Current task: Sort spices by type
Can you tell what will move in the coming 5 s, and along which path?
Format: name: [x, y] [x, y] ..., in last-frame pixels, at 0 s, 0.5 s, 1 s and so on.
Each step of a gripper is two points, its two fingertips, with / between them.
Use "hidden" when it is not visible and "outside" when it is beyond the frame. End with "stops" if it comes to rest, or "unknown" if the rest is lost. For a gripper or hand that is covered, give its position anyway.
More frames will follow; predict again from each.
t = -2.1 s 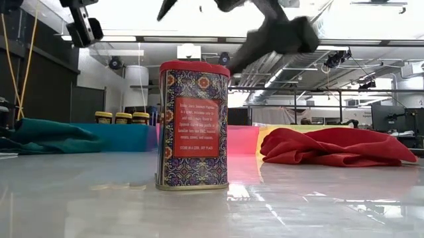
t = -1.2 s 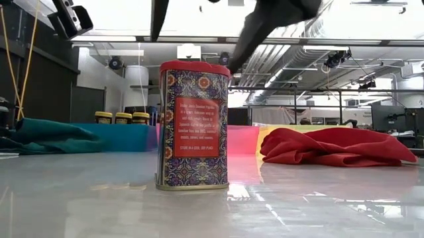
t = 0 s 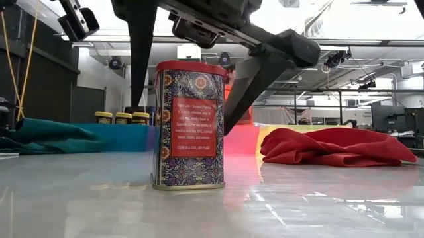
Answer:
patterned paprika tin with red lid: [189, 125] [221, 98] [252, 87] [275, 109] [298, 131] [303, 137] hidden hidden hidden hidden hidden
robot's left gripper: outside outside [156, 13]/[156, 13] [167, 59]/[167, 59] [175, 59]/[176, 57] [175, 62]/[178, 57] [174, 64]/[178, 59] [175, 70]/[178, 64] [179, 67]/[181, 61] stops
robot's right gripper: [138, 109]/[218, 133] [190, 107]/[226, 113] [258, 58]/[273, 57] [293, 110]/[305, 113] [289, 132]/[301, 132] [289, 136]/[306, 136] [286, 120]/[308, 119] [284, 75]/[302, 82] outside outside outside

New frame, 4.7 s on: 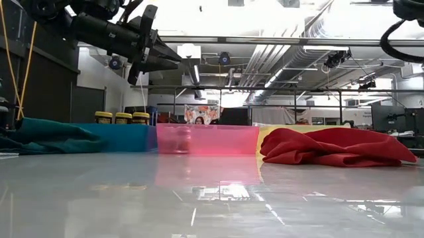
red spice tin: hidden hidden hidden hidden hidden [279, 100] [281, 127] [287, 135] stops
robot's right gripper: outside outside outside outside [281, 51]/[294, 65] [281, 100]/[293, 101] [281, 128]/[293, 128] [282, 130]/[298, 128] [272, 120]/[287, 120] [263, 97]/[271, 99] [309, 112]/[310, 112]

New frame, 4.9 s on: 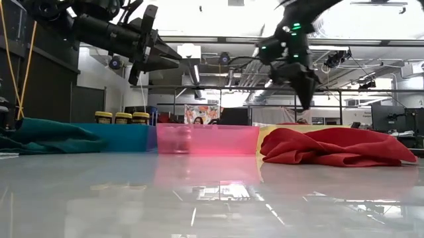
robot's left gripper: [179, 66]/[182, 60] [179, 65]/[182, 60] [179, 66]/[182, 60] [179, 67]/[181, 61] [182, 59]/[184, 52] [150, 1]/[150, 0] [115, 16]/[115, 16] [113, 36]/[113, 36] [113, 37]/[113, 37] stops
robot's right gripper: [305, 110]/[305, 110] [303, 123]/[303, 123] [291, 128]/[291, 128] [284, 125]/[284, 125] [275, 111]/[275, 111] [270, 75]/[270, 75] [283, 49]/[283, 49] [313, 35]/[313, 35] [311, 60]/[311, 60] [316, 65]/[316, 65] [336, 121]/[336, 121]

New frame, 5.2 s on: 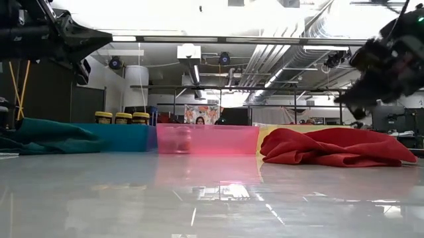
robot's left gripper: [113, 39]/[113, 39] [113, 41]/[113, 40] [114, 46]/[114, 46] [114, 46]/[114, 46] [114, 46]/[114, 46] [114, 46]/[114, 46] [114, 46]/[114, 46] [105, 55]/[105, 55] [106, 58]/[106, 58] stops
robot's right gripper: [334, 103]/[334, 103] [341, 34]/[341, 35] [347, 46]/[347, 46] [347, 46]/[347, 46] [338, 55]/[338, 55] [337, 58]/[337, 58] stops

